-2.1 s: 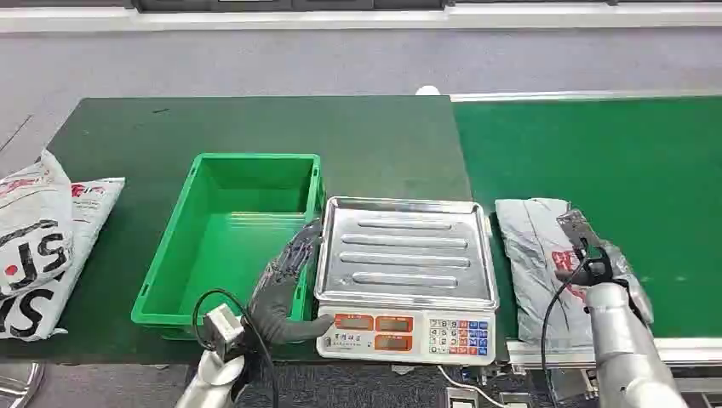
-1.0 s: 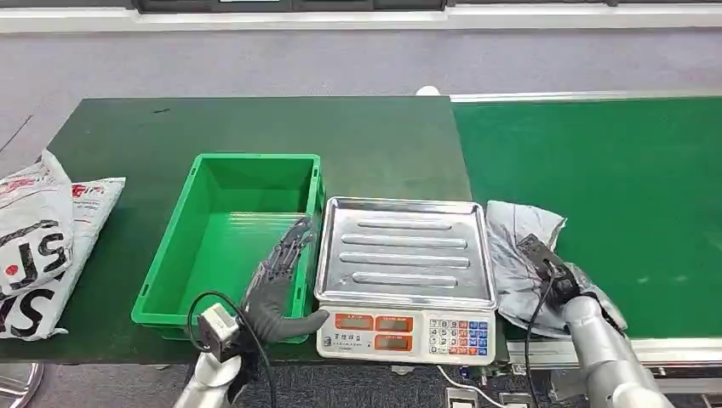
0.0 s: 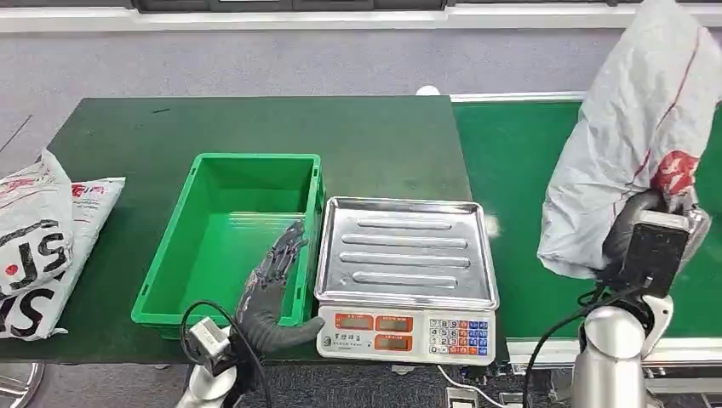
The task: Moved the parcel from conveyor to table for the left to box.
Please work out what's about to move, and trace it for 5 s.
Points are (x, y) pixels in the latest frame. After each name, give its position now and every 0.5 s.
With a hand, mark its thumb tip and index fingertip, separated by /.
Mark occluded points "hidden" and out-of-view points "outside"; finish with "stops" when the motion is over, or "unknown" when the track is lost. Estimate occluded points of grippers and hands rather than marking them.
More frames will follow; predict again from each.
grey mailer parcel with bright red print: (630, 152) (527, 178) (400, 219) (369, 235) (355, 242) (351, 247) (349, 251) (348, 255) (352, 257) (359, 260) (360, 260)
grey mailer parcel with dark red print: hidden hidden (717, 218) (712, 225) (708, 230) (705, 235) (702, 240) (700, 244) (698, 249) (696, 255) (693, 259)
left robot hand: (323, 321)/(301, 222) (327, 318)/(308, 219) (332, 314)/(317, 216) (337, 314)/(325, 215) (340, 315)/(326, 216) (340, 316)/(327, 218) (340, 317)/(327, 218) (340, 318)/(326, 220) (334, 319)/(322, 220) (331, 307)/(314, 211) (345, 261)/(318, 174)
right robot hand: (651, 196)/(677, 192) (553, 206)/(574, 192) (425, 220)/(438, 200) (392, 232)/(403, 214) (379, 240)/(388, 224) (377, 243)/(383, 227) (375, 256)/(379, 219) (373, 271)/(378, 206) (390, 260)/(411, 188) (451, 223)/(519, 153) (516, 206)/(622, 149)

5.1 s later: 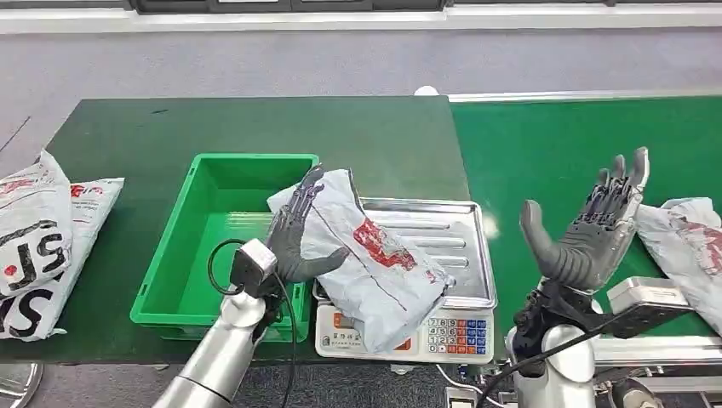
grey mailer parcel with bright red print: (360, 260) (363, 264) (366, 268) (368, 271) (364, 276) (347, 262) (313, 243) (286, 238) (280, 252) (286, 270) (292, 276)
grey mailer parcel with dark red print: (693, 260) (688, 265) (684, 269) (679, 273) (671, 274) (662, 275) (655, 275) (647, 275) (637, 275) (629, 275) (623, 278)
left robot hand: (347, 251)/(319, 167) (372, 270)/(357, 192) (396, 288)/(395, 217) (413, 300)/(423, 239) (399, 282)/(411, 250) (370, 248)/(379, 223) (288, 206)/(288, 187) (266, 189)/(269, 178) (298, 199)/(306, 192) (310, 216)/(315, 208) (321, 230)/(327, 207)
right robot hand: (529, 203)/(643, 149) (528, 201)/(639, 148) (527, 199)/(634, 146) (526, 198)/(628, 147) (519, 204)/(617, 153) (514, 206)/(607, 152) (511, 208)/(602, 156) (511, 218)/(602, 167) (511, 227)/(602, 176) (509, 231)/(598, 178) (505, 233)/(593, 177)

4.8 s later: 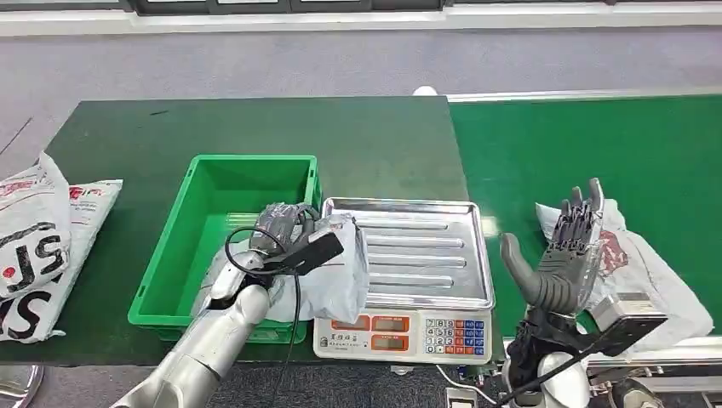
grey mailer parcel with bright red print: (289, 272) (296, 282) (298, 289) (298, 276) (296, 277) stops
grey mailer parcel with dark red print: (624, 275) (620, 282) (613, 289) (600, 285) (590, 283) (573, 280) (549, 280) (544, 279) (538, 279) (532, 278) (529, 274)
flat grey mailer parcel with dark red print: hidden hidden hidden hidden (719, 214) (715, 225) (712, 234) (709, 241) (706, 247) (703, 254) (699, 260)
green plastic bin: (237, 243) (245, 239) (255, 239) (249, 247) stops
left robot hand: (310, 220)/(316, 211) (336, 246)/(343, 202) (355, 257)/(361, 210) (305, 214)/(265, 146) (279, 205)/(223, 142) (258, 218)/(193, 128) (245, 242)/(180, 149) (272, 252)/(216, 156) (298, 261)/(251, 163) (325, 271)/(287, 170) (318, 271)/(279, 172)
right robot hand: (507, 234)/(596, 179) (502, 230)/(588, 174) (499, 225)/(581, 170) (502, 238)/(586, 186) (504, 238)/(589, 186) (504, 240)/(589, 187) (587, 240)/(693, 218) (572, 265)/(649, 239) (557, 290)/(606, 260) (541, 316)/(563, 281) (522, 291)/(540, 263)

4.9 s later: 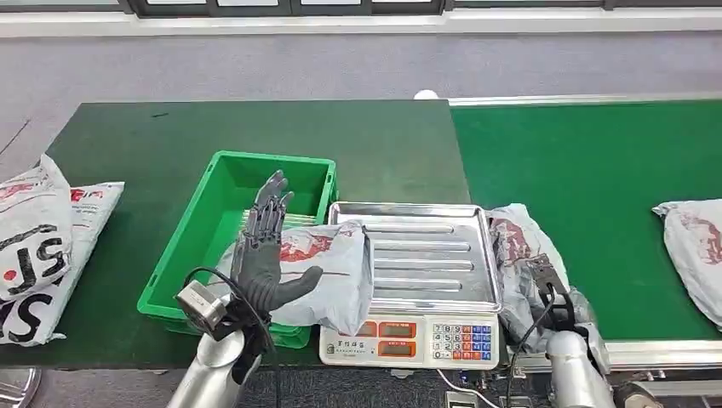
grey mailer parcel with bright red print: (291, 276) (291, 276) (292, 276) (293, 276) (291, 276) (294, 276) (294, 276) (287, 277) (274, 279) stops
grey mailer parcel with dark red print: (530, 276) (524, 264) (521, 252) (631, 205) (661, 197) (446, 218) (431, 225) (403, 234) (371, 247) (368, 257) (368, 261)
flat grey mailer parcel with dark red print: (699, 259) (697, 264) (692, 268) (687, 270) hidden (676, 274) (669, 275) (660, 275) (651, 275) (643, 276) (636, 276)
right robot hand: (522, 295)/(539, 266) (520, 275)/(541, 251) (524, 261)/(548, 241) (641, 248)/(671, 234) (671, 225)/(699, 208) (475, 239)/(503, 205) (457, 242)/(483, 212) (424, 257)/(447, 225) (385, 281)/(403, 243) (376, 290)/(390, 249) (370, 294)/(386, 246)

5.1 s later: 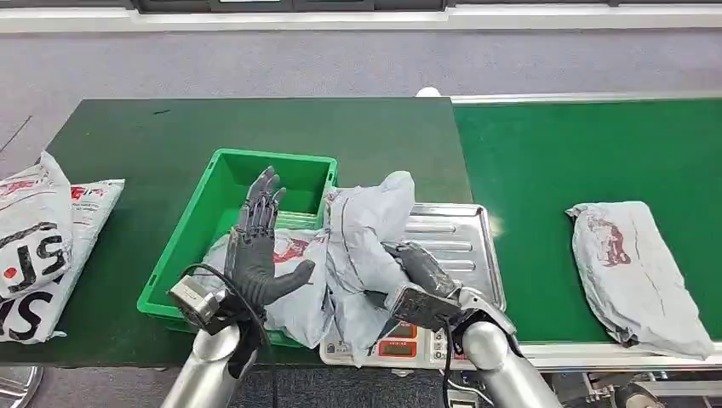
grey mailer parcel with bright red print: (269, 281) (272, 281) (272, 281) (269, 280) (271, 272) (272, 269) (273, 269) (272, 269) (263, 269) (254, 271) (243, 273)
grey mailer parcel with dark red print: (368, 261) (389, 276) (393, 278) (394, 278) (398, 278) (406, 283) (403, 283) (398, 282) (363, 257) (310, 230) (281, 233)
flat grey mailer parcel with dark red print: (634, 276) (625, 276) (616, 277) (606, 277) (594, 277) (583, 277) (570, 278) (561, 278) (551, 278) (540, 277) (528, 275)
left robot hand: (311, 263)/(272, 167) (311, 267)/(272, 171) (288, 250)/(240, 165) (354, 265)/(328, 168) (438, 323)/(458, 236) (448, 332)/(473, 266) (446, 325)/(461, 295) (431, 317)/(446, 298) (365, 264)/(363, 234) (310, 221)/(310, 199) (299, 214)/(303, 194)
right robot hand: (369, 295)/(385, 246) (379, 287)/(400, 188) (422, 255)/(468, 158) (481, 221)/(567, 137) (500, 214)/(596, 136) (502, 221)/(600, 148) (498, 225)/(594, 152) (499, 227)/(594, 152) (504, 228)/(600, 155) (508, 229)/(605, 159) (510, 232)/(607, 163)

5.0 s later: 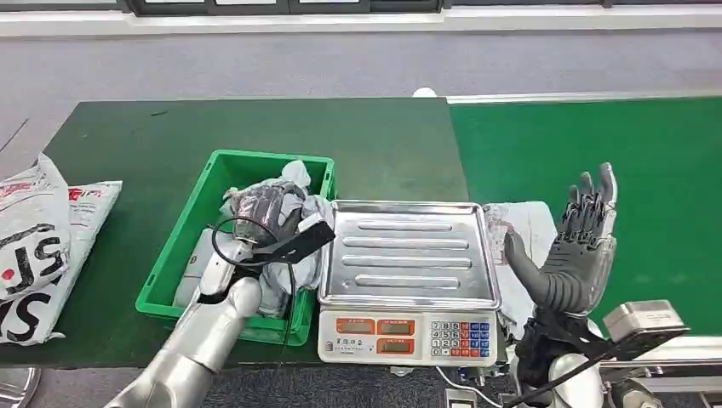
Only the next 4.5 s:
grey mailer parcel with dark red print: (281, 233) (261, 239) (253, 239) (270, 240) stops
flat grey mailer parcel with dark red print: (528, 275) (522, 273) (521, 272) (524, 272) (525, 272) (525, 272) (524, 272) (523, 272) (520, 273) (560, 228)
left robot hand: (299, 214)/(303, 194) (274, 222)/(269, 198) (267, 222)/(266, 203) (275, 223)/(252, 162) (229, 229)/(204, 150) (271, 246)/(244, 159) (304, 253)/(265, 163) (308, 250)/(269, 162) (311, 248)/(273, 163) (305, 255)/(262, 169)
right robot hand: (510, 232)/(607, 163) (505, 234)/(601, 163) (504, 233)/(598, 163) (515, 221)/(602, 164) (531, 216)/(620, 179) (541, 268)/(600, 251) (524, 304)/(570, 278) (521, 311)/(550, 281) (522, 302)/(539, 272) (578, 260)/(601, 251)

